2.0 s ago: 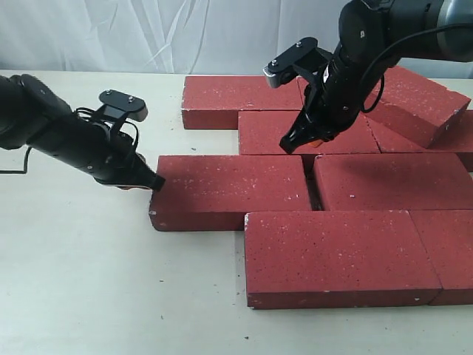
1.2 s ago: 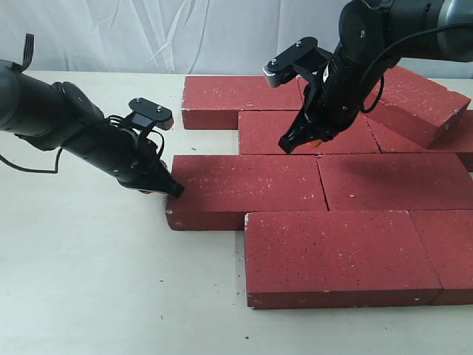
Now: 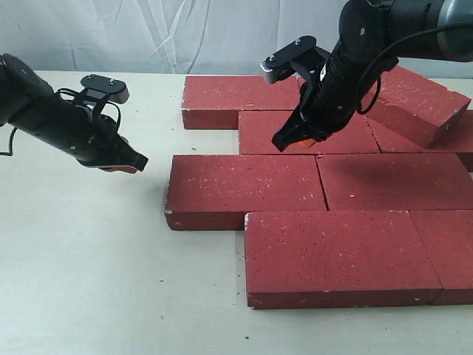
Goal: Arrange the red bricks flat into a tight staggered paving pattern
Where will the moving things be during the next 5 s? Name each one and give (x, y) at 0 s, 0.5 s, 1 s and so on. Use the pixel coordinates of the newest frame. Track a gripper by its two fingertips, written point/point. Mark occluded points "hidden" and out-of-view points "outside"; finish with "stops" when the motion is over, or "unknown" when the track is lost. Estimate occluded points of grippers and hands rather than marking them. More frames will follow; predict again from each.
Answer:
red brick: (394, 98) (394, 98) (394, 98) (394, 98) (394, 98) (394, 98) (394, 98) (391, 99) (384, 102) (383, 103) (373, 107)
robot's left gripper: (137, 168)/(137, 168) (137, 168)/(137, 168) (139, 169)/(139, 169) (155, 84)/(155, 84) (181, 14)/(182, 14) (213, 87)/(214, 87) (190, 145)/(191, 145) stops
robot's right gripper: (306, 142)/(306, 142) (299, 137)/(299, 137) (299, 137)/(299, 137) (286, 98)/(286, 98) (379, 49)/(379, 49) (451, 40)/(451, 40) (428, 57)/(428, 57) (418, 81)/(418, 81) (378, 71)/(378, 71) (403, 65)/(403, 65) (372, 82)/(372, 82)

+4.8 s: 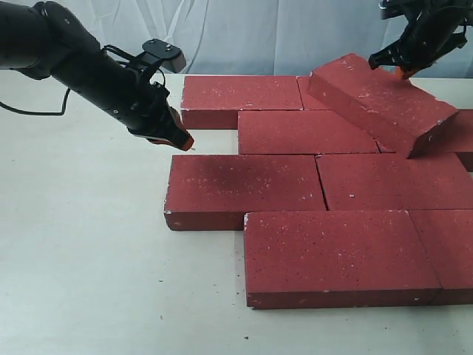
red brick: (381, 105) (360, 110) (352, 112) (352, 112) (349, 111) (318, 104) (288, 98) (281, 97) (281, 97) (281, 97) (266, 67)
robot's left gripper: (189, 144)/(190, 144) (185, 138)/(185, 138) (199, 53)/(199, 53) (224, 71)/(224, 71) (230, 75)/(230, 75) (230, 71)/(231, 71) (231, 84)/(231, 84) (203, 36)/(204, 36) (211, 57)/(211, 57) (220, 55)/(220, 55) (215, 42)/(215, 42)
robot's right gripper: (399, 80)/(399, 80) (318, 70)/(318, 70) (435, 85)/(435, 85) (430, 125)/(430, 125) (436, 133)/(436, 133) (398, 117)/(398, 117) (354, 111)/(354, 111) (357, 114)/(357, 114) (352, 114)/(352, 114) (349, 112)/(349, 112) (348, 84)/(348, 84)

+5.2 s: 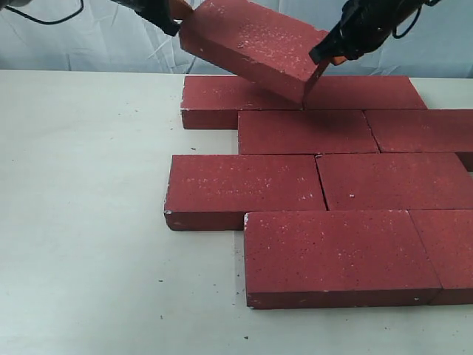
red brick: (256, 47) (213, 50) (201, 87) (196, 102) (186, 97) (168, 89) (151, 81) (108, 96) (93, 120) (94, 133) (100, 144)
robot's left gripper: (191, 14)/(191, 14) (146, 44)/(146, 44) (108, 44)/(108, 45) (93, 97)/(93, 97) (129, 96)/(130, 96) (133, 99)/(133, 99) (96, 56)/(96, 56) (35, 104)/(35, 104) (25, 125)/(26, 125) (26, 136)/(27, 136) (22, 125)/(23, 125)
robot's right gripper: (331, 61)/(331, 61) (282, 35)/(282, 35) (272, 49)/(272, 49) (292, 87)/(292, 87) (275, 97)/(275, 97) (264, 101)/(264, 101) (242, 82)/(242, 82) (183, 77)/(183, 77) (171, 106)/(171, 106) (172, 124)/(172, 124) (202, 127)/(202, 127)

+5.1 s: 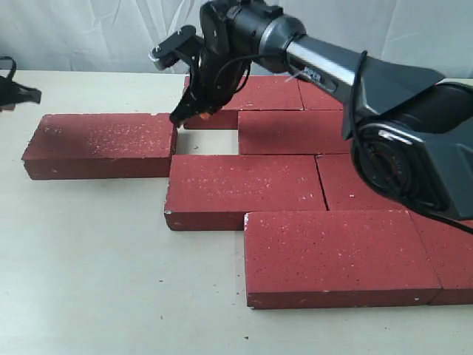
red brick: (101, 145) (101, 145) (101, 145) (101, 143) (105, 141) (106, 141) (106, 141) (102, 141) (102, 141) (109, 140) (113, 139)
robot's left gripper: (15, 104)/(16, 104) outside outside/(0, 144) (29, 150)/(29, 150) (39, 146)/(39, 146) (33, 144)/(33, 144) (33, 145)/(33, 145) (33, 145)/(33, 145) (33, 145)/(33, 145) (45, 143)/(45, 143) (46, 142)/(46, 142)
robot's right gripper: (205, 114)/(205, 114) (148, 148)/(148, 148) (138, 158)/(138, 158) (138, 162)/(138, 162) (139, 165)/(139, 165) (181, 101)/(181, 101) (188, 129)/(188, 129) (177, 132)/(177, 132) (179, 142)/(179, 142) (180, 139)/(180, 139) (185, 139)/(185, 139)

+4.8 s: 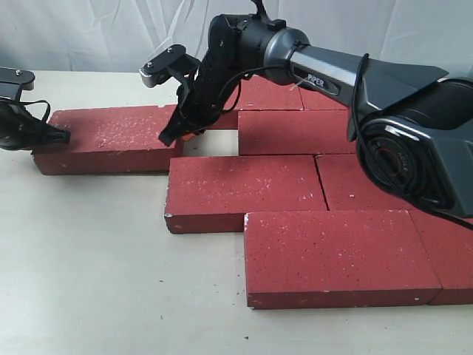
red brick: (111, 139) (116, 140) (121, 141) (135, 141) (153, 141) (168, 141) stops
robot's left gripper: (45, 142)/(45, 142) (48, 142)/(48, 142) (49, 144)/(49, 144) (67, 143)/(67, 143) (90, 141)/(90, 141) (107, 140)/(108, 140) (109, 137)/(110, 137) (94, 141)/(95, 141) (90, 141)/(90, 141) (90, 141)/(90, 141) (105, 146)/(105, 146)
robot's right gripper: (181, 137)/(181, 137) (203, 128)/(203, 128) (211, 98)/(211, 98) (233, 98)/(233, 98) (237, 137)/(237, 137) (209, 184)/(209, 184) (188, 225)/(188, 225) (196, 232)/(196, 232) (198, 217)/(198, 217) (197, 210)/(197, 210) (209, 191)/(209, 191)

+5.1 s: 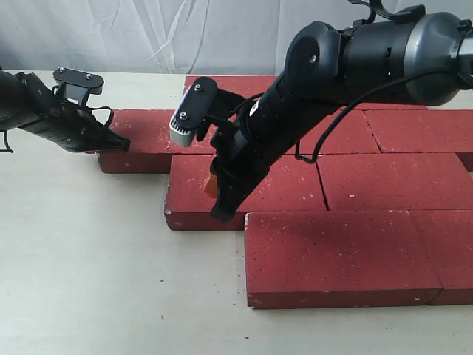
robot's left gripper: (106, 145)/(107, 145) (93, 134)/(93, 134) (113, 88)/(114, 88) (29, 75)/(29, 75) (2, 55)/(2, 55) outside outside outside outside outside outside
robot's right gripper: (209, 191)/(209, 191) (207, 186)/(207, 186) (239, 125)/(239, 125) (438, 87)/(438, 87) outside outside outside stops

